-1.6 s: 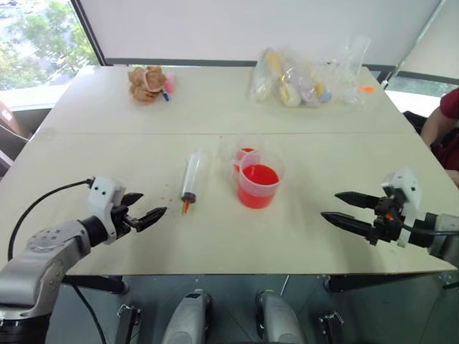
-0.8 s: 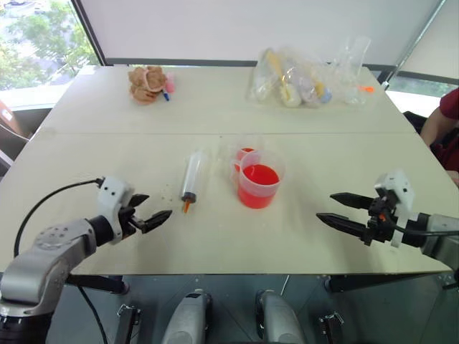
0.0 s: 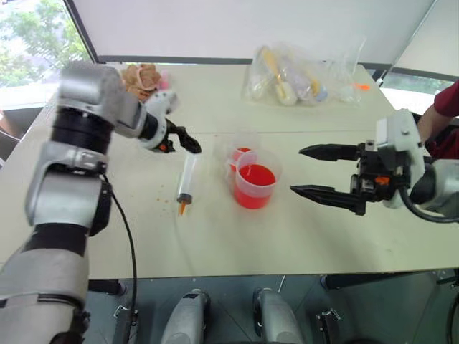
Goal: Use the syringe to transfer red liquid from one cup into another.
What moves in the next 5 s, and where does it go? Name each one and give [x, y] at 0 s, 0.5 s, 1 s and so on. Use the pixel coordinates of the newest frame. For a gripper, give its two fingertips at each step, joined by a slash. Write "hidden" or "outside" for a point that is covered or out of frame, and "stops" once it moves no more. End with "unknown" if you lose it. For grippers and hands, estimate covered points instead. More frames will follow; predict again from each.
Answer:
clear syringe with orange tip: [188, 179] [189, 168] [189, 158] [213, 107] [270, 115] [275, 132] [275, 132] [276, 138] [275, 139] [274, 138] [278, 135]
left gripper: [200, 152]/[191, 145] [201, 148]/[194, 142] [202, 144]/[197, 140] [228, 96]/[218, 90] [290, 105]/[268, 91] [293, 127]/[273, 112] [291, 129]/[271, 114] [292, 136]/[273, 121] [289, 139]/[271, 123] [288, 142]/[270, 126] [291, 143]/[273, 127]
right gripper: [290, 187]/[298, 152] [291, 189]/[302, 156] [292, 190]/[306, 160] [305, 148]/[328, 118] [315, 78]/[347, 44] [285, 88]/[314, 55] [294, 90]/[321, 57] [293, 97]/[312, 69] [288, 98]/[295, 85] [288, 98]/[295, 86] [297, 96]/[316, 69]

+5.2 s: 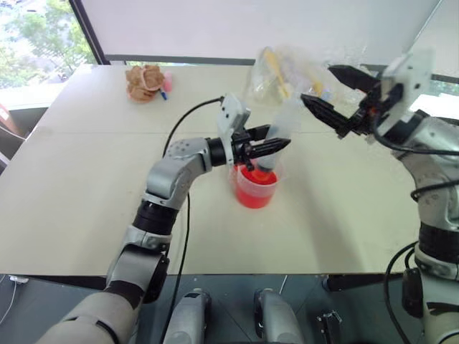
clear syringe with orange tip: [278, 133] [275, 115] [273, 96] [269, 90] [268, 97] [262, 97] [260, 101] [255, 97] [248, 101] [221, 133] [194, 164]
left gripper: [290, 140]/[272, 125] [288, 120]/[269, 105] [286, 100]/[267, 85] [282, 94]/[263, 79] [281, 105]/[263, 90] [275, 104]/[257, 88] [273, 105]/[256, 89] [265, 102]/[249, 85] [261, 103]/[243, 89] [234, 130]/[219, 119] [207, 158]/[195, 148]
right gripper: [301, 95]/[328, 68] [298, 75]/[328, 48] [296, 56]/[328, 28] [291, 46]/[320, 20] [285, 51]/[296, 40] [278, 52]/[283, 45] [275, 61]/[279, 55] [259, 81]/[272, 64] [244, 110]/[270, 75] [251, 149]/[269, 113] [258, 189]/[269, 151]

